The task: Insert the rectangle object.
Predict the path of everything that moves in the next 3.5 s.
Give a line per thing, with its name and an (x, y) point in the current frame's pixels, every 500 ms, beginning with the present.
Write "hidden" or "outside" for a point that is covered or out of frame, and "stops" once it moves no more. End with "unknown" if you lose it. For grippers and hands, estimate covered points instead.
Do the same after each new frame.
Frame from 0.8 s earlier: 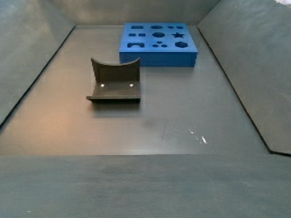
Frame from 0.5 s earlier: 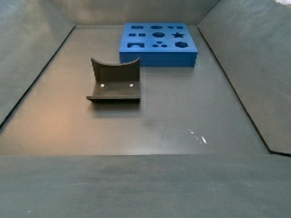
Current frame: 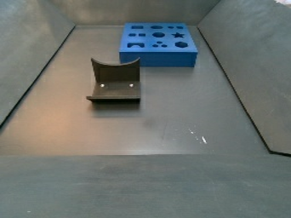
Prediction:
red rectangular peg: hidden (142, 2) (142, 4) (142, 6) (142, 8) (141, 10) (140, 12) (139, 14)

